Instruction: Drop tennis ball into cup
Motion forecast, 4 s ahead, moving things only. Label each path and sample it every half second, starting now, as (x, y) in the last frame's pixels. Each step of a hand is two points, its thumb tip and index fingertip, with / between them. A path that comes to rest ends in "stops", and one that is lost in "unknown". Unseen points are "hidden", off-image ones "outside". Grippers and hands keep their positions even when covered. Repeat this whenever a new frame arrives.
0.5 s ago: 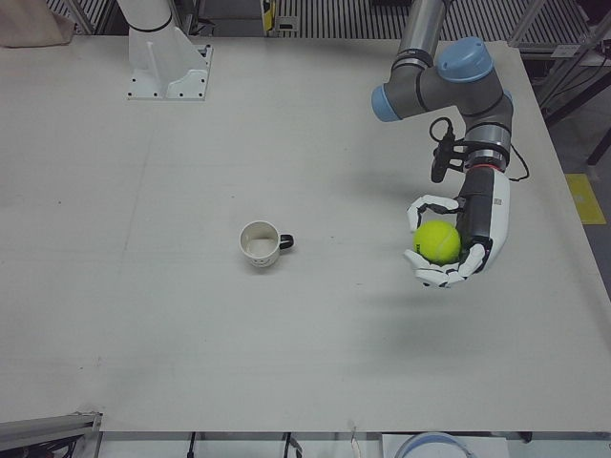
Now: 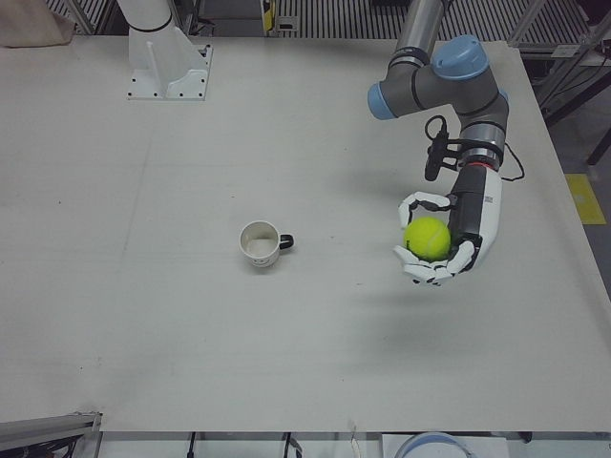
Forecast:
yellow tennis ball: (427, 239) (363, 231) (300, 223) (239, 216) (250, 221) (261, 226) (266, 233) (265, 240) (264, 243)
white robot hand: (405, 226)/(395, 248) (346, 217)/(333, 241) (288, 208)/(270, 234) (231, 200)/(209, 227) (241, 205)/(220, 237) (251, 210)/(230, 247) (254, 215)/(238, 246) (264, 224)/(244, 246) (270, 229)/(247, 247)

